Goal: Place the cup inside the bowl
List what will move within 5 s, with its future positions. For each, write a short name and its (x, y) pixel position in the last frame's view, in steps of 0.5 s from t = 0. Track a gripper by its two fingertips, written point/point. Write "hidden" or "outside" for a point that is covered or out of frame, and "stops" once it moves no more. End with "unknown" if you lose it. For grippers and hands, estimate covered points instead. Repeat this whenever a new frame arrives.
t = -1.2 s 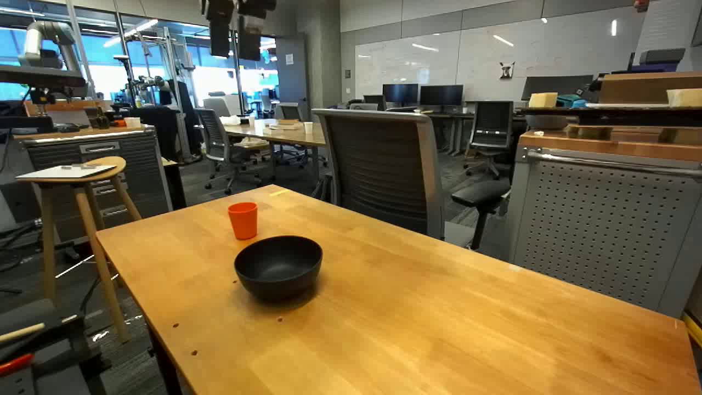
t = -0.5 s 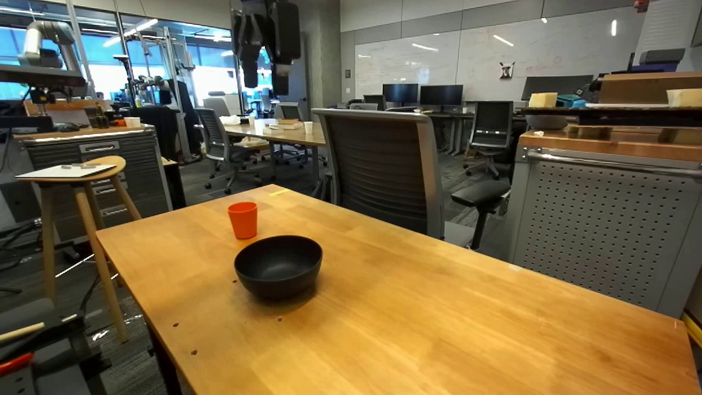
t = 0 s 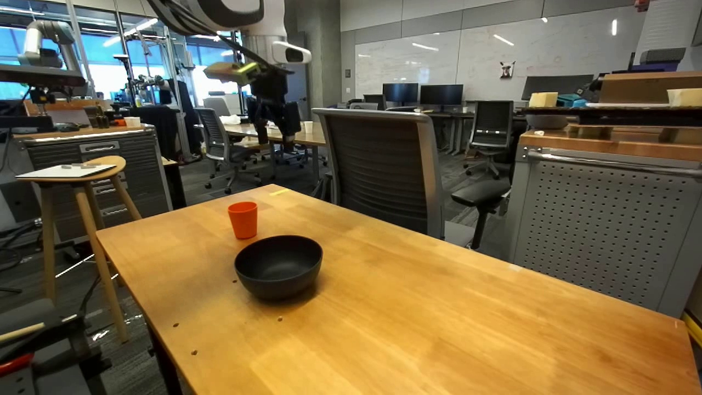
orange plastic cup: (244, 219) (244, 219) (244, 219) (242, 220) (253, 212) (274, 195) (301, 214) (286, 240) (279, 256) (288, 261) (290, 260)
gripper: (289, 152)/(266, 145) (281, 185)/(259, 177) (268, 211)/(245, 201) (257, 226)/(241, 218) (248, 224)/(245, 223) (278, 198)/(277, 198) (315, 207)/(314, 207) (291, 242)/(290, 242) (288, 250)/(285, 243) (319, 215)/(304, 200) (303, 142)/(280, 131)

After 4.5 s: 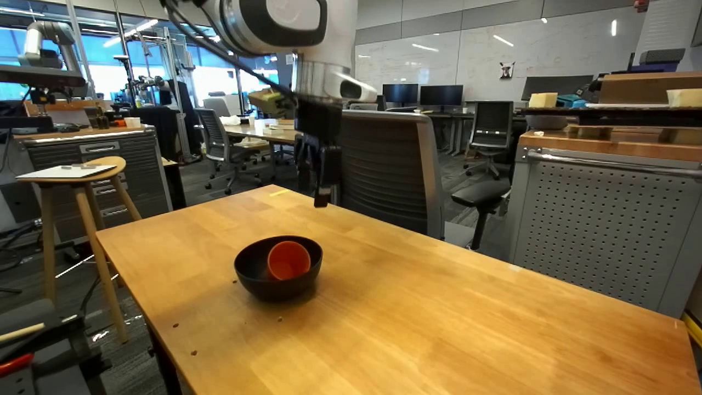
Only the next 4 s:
gripper: (321, 209)/(304, 194) (301, 142)/(278, 129) (276, 184)/(258, 160) (272, 233)/(256, 205) (284, 264)/(266, 236) (277, 257)/(258, 231) (262, 240)/(242, 218) (272, 238)/(249, 218) (282, 205)/(256, 189)

